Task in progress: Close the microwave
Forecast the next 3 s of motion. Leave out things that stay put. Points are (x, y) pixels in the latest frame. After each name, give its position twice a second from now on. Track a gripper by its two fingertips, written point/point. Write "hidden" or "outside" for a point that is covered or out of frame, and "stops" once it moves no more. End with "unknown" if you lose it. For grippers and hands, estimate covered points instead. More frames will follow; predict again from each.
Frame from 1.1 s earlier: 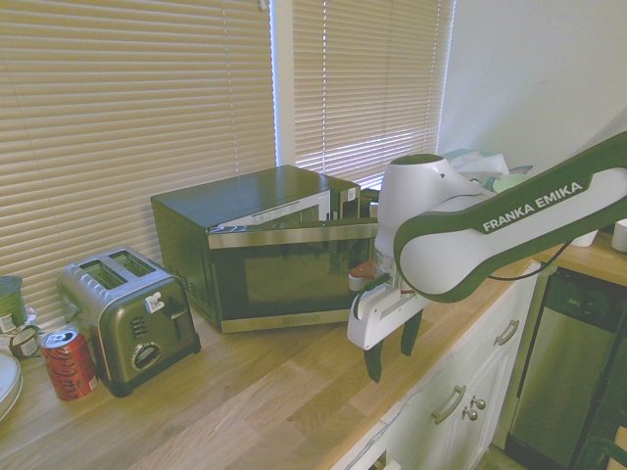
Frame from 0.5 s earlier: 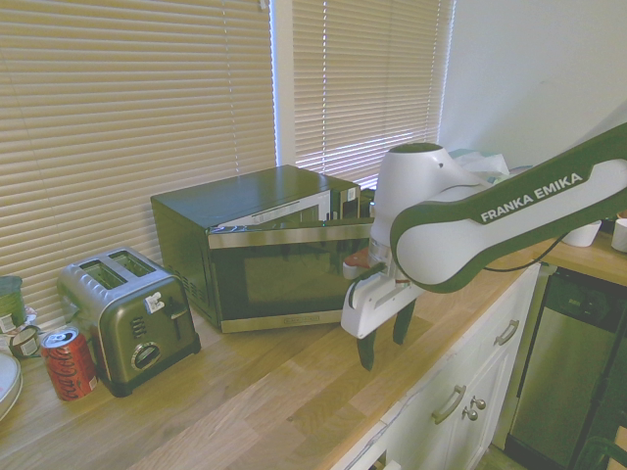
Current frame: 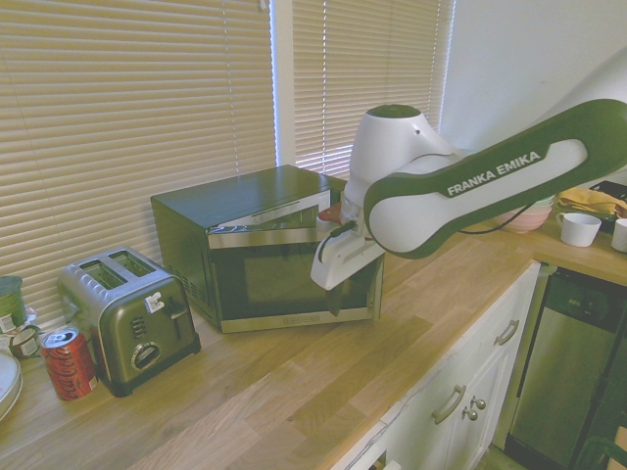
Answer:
black and silver microwave door: (297, 276) (296, 275) (294, 270) (288, 262) (280, 256) stops
robot gripper: (335, 315)/(367, 293) (314, 278)/(347, 257) (310, 254)/(343, 237) (297, 239)/(330, 226) (290, 234)/(325, 223) (290, 261)/(327, 247) (326, 295)/(358, 280)

